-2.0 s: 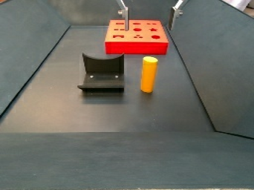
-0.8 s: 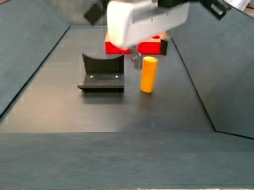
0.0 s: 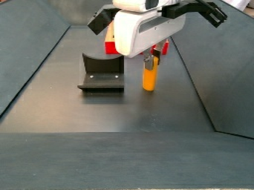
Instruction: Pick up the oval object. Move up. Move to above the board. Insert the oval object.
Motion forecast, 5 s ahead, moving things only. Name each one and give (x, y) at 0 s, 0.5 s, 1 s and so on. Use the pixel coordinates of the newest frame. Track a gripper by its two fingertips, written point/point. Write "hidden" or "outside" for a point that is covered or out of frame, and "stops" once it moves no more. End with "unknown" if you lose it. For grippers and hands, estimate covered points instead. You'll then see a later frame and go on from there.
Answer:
yellow oval peg: (150, 73) (151, 72) (150, 67) (154, 55) (164, 35) (177, 10) (172, 0) hidden hidden hidden (128, 0)
gripper: (148, 69)/(156, 63) (149, 67)/(158, 61) (147, 65)/(156, 59) (149, 49)/(158, 44) (163, 30)/(171, 25) outside outside outside outside outside outside

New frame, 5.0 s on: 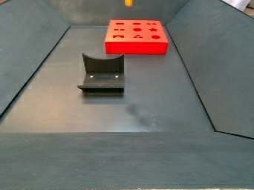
yellow oval peg: (128, 0) (129, 0) (131, 5) (136, 9) (137, 13) (137, 14) (137, 15) (137, 15) (137, 16) stops
gripper: outside outside outside (131, 1)/(141, 0) (132, 5)/(142, 4) (131, 7)/(140, 6) (131, 8)/(141, 7) stops

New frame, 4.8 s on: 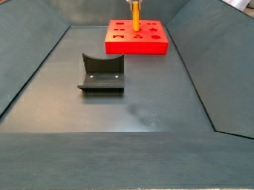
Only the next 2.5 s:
yellow oval peg: (136, 17) (136, 19) (137, 21) (137, 23) (138, 28) (138, 29)
gripper: (130, 9)/(140, 8) (131, 9)/(140, 8) (131, 15)/(141, 14) (132, 16)/(141, 16) (134, 23)/(143, 23) (133, 23)/(142, 23)

